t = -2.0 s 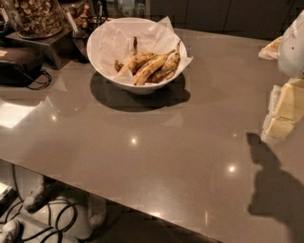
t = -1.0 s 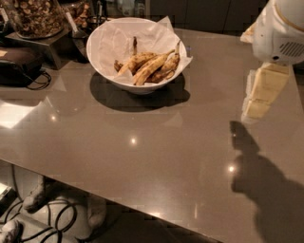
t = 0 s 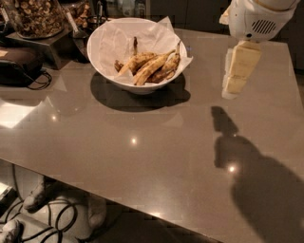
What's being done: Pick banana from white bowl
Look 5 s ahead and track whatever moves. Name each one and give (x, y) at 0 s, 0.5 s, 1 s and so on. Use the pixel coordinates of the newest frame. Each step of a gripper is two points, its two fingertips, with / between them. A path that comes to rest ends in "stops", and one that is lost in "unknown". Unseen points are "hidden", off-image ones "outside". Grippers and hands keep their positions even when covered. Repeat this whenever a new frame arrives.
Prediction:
robot gripper: (228, 97)/(221, 21) (213, 86)/(204, 16) (198, 76)/(188, 11) (190, 75)/(178, 13) (176, 72)/(161, 14) (166, 70)/(150, 16) (162, 71)/(148, 24) (159, 71)/(146, 31) (157, 69)/(145, 36) (154, 70)/(144, 41) (152, 71)/(142, 45)

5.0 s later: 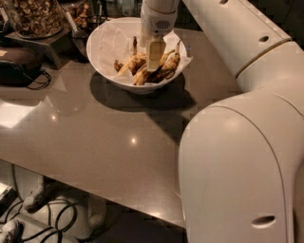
robot gripper: (152, 71)/(142, 45) (151, 73)/(142, 48) (151, 76)/(142, 50) (151, 78)/(142, 53) (153, 80)/(144, 55) (155, 82)/(146, 57) (156, 83)/(147, 59) (155, 81)/(148, 61) (155, 79)/(150, 64) (156, 76)/(151, 62) (160, 71)/(155, 57)

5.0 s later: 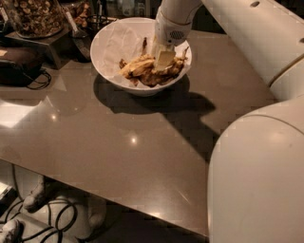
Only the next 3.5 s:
spotted yellow banana: (150, 65) (153, 60) (151, 51) (147, 43) (145, 41) (139, 39) (138, 42) (130, 48)
robot gripper: (160, 71)/(155, 57) (162, 66)/(158, 53) (159, 58)/(155, 46) (155, 51)/(150, 39) (154, 49)/(150, 37) (149, 47)/(145, 35) (148, 50)/(144, 37) (141, 56)/(136, 43)

